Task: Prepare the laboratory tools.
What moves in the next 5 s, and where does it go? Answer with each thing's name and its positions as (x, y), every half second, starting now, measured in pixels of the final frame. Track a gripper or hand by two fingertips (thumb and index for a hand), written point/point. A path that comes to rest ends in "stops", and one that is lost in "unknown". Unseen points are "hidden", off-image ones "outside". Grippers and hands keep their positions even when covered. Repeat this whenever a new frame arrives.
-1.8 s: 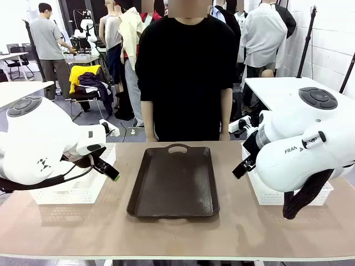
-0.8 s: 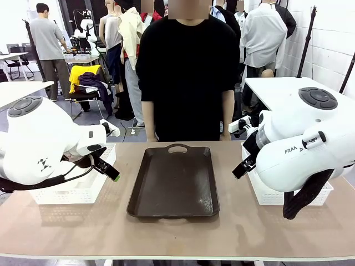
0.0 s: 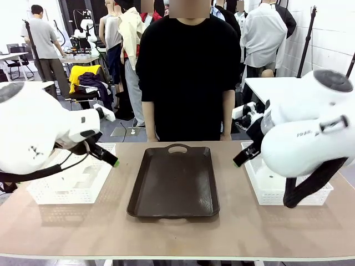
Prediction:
hand on the left: (158, 151)/(154, 158) (158, 151)/(154, 158) (158, 151)/(154, 158) (157, 151)/(154, 158) (157, 151)/(153, 158) (154, 151)/(150, 159) (149, 152)/(145, 160) stops
hand on the right: (221, 150)/(224, 157) (221, 150)/(224, 157) (221, 150)/(224, 158) (221, 150)/(224, 158) (222, 150)/(226, 158) (238, 143)/(242, 148) (258, 121)/(264, 124) (247, 121)/(261, 134) (244, 124)/(257, 137) stops
robot's left gripper: (116, 166)/(98, 156) (101, 141)/(88, 140) (71, 129)/(72, 138) (55, 135)/(59, 148) (53, 138)/(56, 152) stops
robot's right gripper: (255, 154)/(236, 165) (269, 127)/(250, 129) (304, 131)/(292, 122) (322, 147)/(319, 133) (313, 157)/(311, 143) (315, 158)/(311, 144) (316, 158)/(313, 144) (316, 158)/(313, 144) (316, 158)/(312, 144) (316, 158)/(312, 144) (326, 139)/(307, 127)

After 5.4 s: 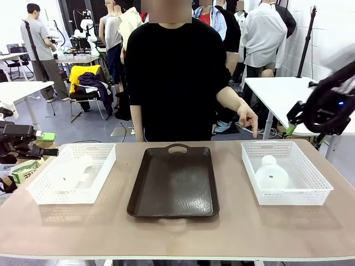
hand on the right: (242, 124)/(255, 137) (240, 123)/(253, 137) (239, 123)/(252, 137) (239, 123)/(252, 137) (239, 124)/(251, 137) (238, 125)/(249, 138) (230, 122)/(232, 126) (224, 131)/(227, 137) (218, 141)/(221, 148) (214, 146)/(218, 154) (215, 146)/(219, 154)
robot's right gripper: (316, 142)/(289, 134) (302, 147)/(276, 140) (299, 148)/(273, 141) (292, 154)/(266, 147) (286, 164)/(261, 158) (283, 165)/(259, 160) (283, 165)/(260, 162) (278, 167)/(264, 165) stops

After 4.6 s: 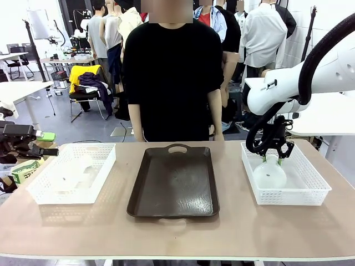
translucent plastic conical flask: (270, 173) (270, 173) (272, 171) (282, 159) (290, 157) (292, 158) (285, 152) (255, 144) (220, 143) (199, 148) (196, 148)
hand on the left: (145, 152)/(141, 160) (147, 151)/(143, 159) (155, 142)/(151, 150) (165, 120)/(165, 127) (164, 122)/(155, 136) (168, 125)/(160, 140) (169, 122)/(161, 137) (169, 123)/(161, 137) (157, 122)/(152, 128) (144, 124)/(123, 112) (147, 123)/(117, 107)
robot's right gripper: (278, 167)/(265, 165) (278, 167)/(265, 165) (280, 163)/(266, 162) (288, 150)/(273, 149) (291, 145)/(275, 144) (293, 146)/(277, 145) (292, 145)/(276, 144) (247, 129)/(234, 130) (209, 131)/(197, 132) (187, 141)/(176, 143) (186, 139)/(175, 142)

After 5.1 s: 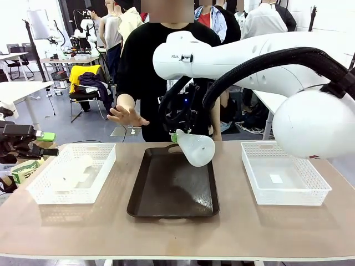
translucent plastic conical flask: (196, 148) (195, 149) (195, 149) (195, 149) (195, 149) (195, 149) (195, 149) (195, 149) (188, 142) (177, 138) (170, 136)
hand on the left: (149, 123)/(118, 106) (146, 125)/(115, 109) (142, 125)/(117, 114) (139, 126)/(120, 120) (136, 120)/(138, 140) (144, 134)/(132, 135) (134, 129)/(145, 133) (142, 132)/(130, 129) (141, 131)/(125, 136) (148, 130)/(142, 134) (154, 141)/(151, 147)
hand on the right: (212, 146)/(216, 154) (215, 145)/(219, 153) (215, 145)/(219, 153) (216, 145)/(219, 153) (215, 145)/(219, 153) (213, 145)/(217, 153) (212, 144)/(216, 152) (213, 144)/(217, 152) (216, 144)/(220, 152) (221, 145)/(225, 153) (222, 146)/(226, 153)
robot's right gripper: (186, 139)/(175, 142) (185, 140)/(174, 143) (185, 140)/(174, 143) (185, 140)/(174, 143) (185, 140)/(174, 143) (185, 140)/(174, 143) (185, 140)/(174, 143) (185, 140)/(174, 143) (179, 135)/(168, 137) (162, 122)/(155, 124) (154, 122)/(152, 128)

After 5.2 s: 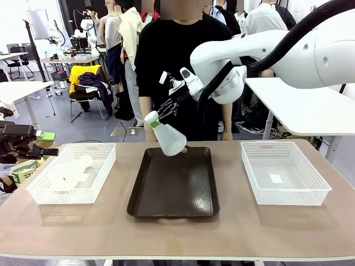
translucent plastic conical flask: (168, 136) (168, 137) (165, 139) (166, 139) (165, 142) (166, 148) (166, 152) (170, 158) stops
hand on the left: (156, 146)/(153, 154) (158, 148)/(154, 156) (160, 149)/(156, 157) (163, 149)/(159, 157) (165, 149)/(161, 157) (166, 149)/(163, 157) (166, 149)/(162, 157) (165, 149)/(161, 157) stops
hand on the right: (222, 146)/(226, 154) (224, 146)/(228, 154) (226, 146)/(230, 154) (228, 146)/(232, 154) stops
robot's right gripper: (153, 119)/(151, 125) (152, 121)/(151, 127) (153, 122)/(154, 129) (159, 120)/(161, 129) (163, 123)/(164, 130) (164, 129)/(165, 134) (161, 133)/(163, 138) (163, 134)/(166, 143) stops

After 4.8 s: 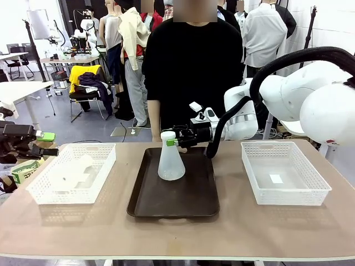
translucent plastic conical flask: (171, 158) (171, 158) (171, 159) (174, 161) (176, 161) stops
hand on the left: (163, 149)/(159, 157) (164, 149)/(160, 157) (164, 149)/(160, 157) (165, 149)/(161, 157) (166, 149)/(162, 157) (166, 149)/(162, 156) (165, 145)/(161, 153) (163, 136)/(158, 143) (156, 133)/(153, 140) (143, 128)/(141, 133) (121, 129)/(101, 136)
hand on the right: (229, 147)/(232, 155) (229, 147)/(233, 155) (230, 147)/(234, 155) (230, 147)/(234, 155) (231, 147)/(234, 155) (230, 147)/(234, 154) (229, 146)/(233, 154) (225, 146)/(229, 154) (218, 149)/(221, 157) (213, 150)/(217, 157) (212, 148)/(215, 156)
robot's right gripper: (162, 134)/(166, 143) (162, 134)/(166, 143) (163, 133)/(167, 141) (168, 135)/(172, 142) (186, 141)/(189, 149) (217, 135)/(211, 145) (249, 140)/(236, 149) (264, 134)/(249, 140) stops

